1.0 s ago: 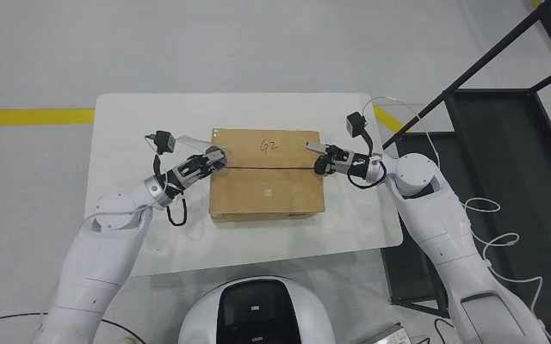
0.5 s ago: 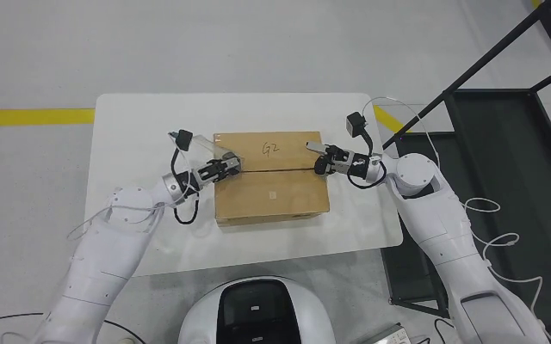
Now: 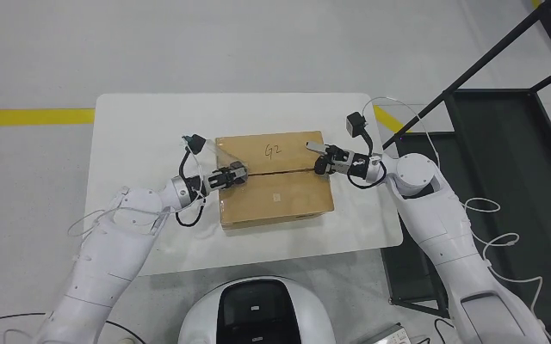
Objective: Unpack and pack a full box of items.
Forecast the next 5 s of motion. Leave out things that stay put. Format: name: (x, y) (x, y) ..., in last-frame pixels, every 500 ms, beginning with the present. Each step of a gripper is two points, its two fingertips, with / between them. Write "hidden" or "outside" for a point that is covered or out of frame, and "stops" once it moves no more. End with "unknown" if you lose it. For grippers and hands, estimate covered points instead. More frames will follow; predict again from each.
clear packing tape strip: (227, 157) (225, 160) (231, 157) (229, 155) (229, 155) (248, 160) (263, 164) stops
robot's left gripper: (248, 170)/(248, 170) (239, 167)/(251, 166) (249, 169)/(259, 169) (251, 166)/(257, 168) (250, 164)/(257, 165) (275, 169)/(286, 178) (250, 160)/(252, 173) (188, 152)/(185, 161) (182, 152)/(178, 161) (160, 153)/(163, 161) (160, 153)/(163, 160)
robot's right gripper: (308, 142)/(314, 163) (308, 142)/(314, 163) (329, 138)/(331, 158) (336, 139)/(336, 161) (335, 140)/(336, 161) (337, 143)/(338, 164) (331, 145)/(331, 162) (301, 164)/(297, 173) (298, 162)/(295, 172) (269, 157)/(284, 162) (274, 155)/(290, 158)

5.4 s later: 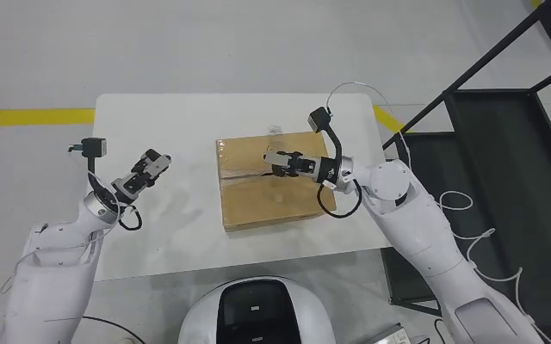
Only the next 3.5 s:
clear packing tape strip: (262, 165) (262, 165) (262, 165) (262, 166) (263, 168) (270, 172) (275, 175) (275, 175)
robot's left gripper: (166, 153)/(168, 159) (147, 149)/(147, 151) (129, 146)/(127, 147) stops
robot's right gripper: (267, 156)/(271, 161) (261, 154)/(264, 163) (212, 152)/(229, 164) (194, 160)/(218, 173) (205, 157)/(230, 173) (238, 150)/(260, 171) (274, 140)/(290, 167) (304, 135)/(315, 166)

